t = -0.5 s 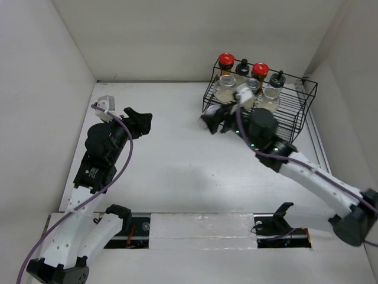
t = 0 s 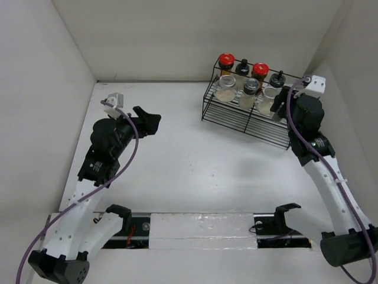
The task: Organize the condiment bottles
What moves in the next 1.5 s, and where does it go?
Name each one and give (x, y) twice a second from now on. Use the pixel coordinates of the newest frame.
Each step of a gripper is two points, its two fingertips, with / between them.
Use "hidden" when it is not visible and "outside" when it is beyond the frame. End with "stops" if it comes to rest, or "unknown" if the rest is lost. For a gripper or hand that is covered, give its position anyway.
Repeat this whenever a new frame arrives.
small spice jar: (280, 110) (287, 109) stops
robot's left gripper: (142, 117)/(160, 115) (145, 118)/(166, 116) (148, 119)/(168, 117) (148, 119)/(169, 118)
robot's right gripper: (277, 95)/(294, 99) (289, 97)/(304, 103) (290, 95)/(304, 101) (287, 93)/(305, 102)

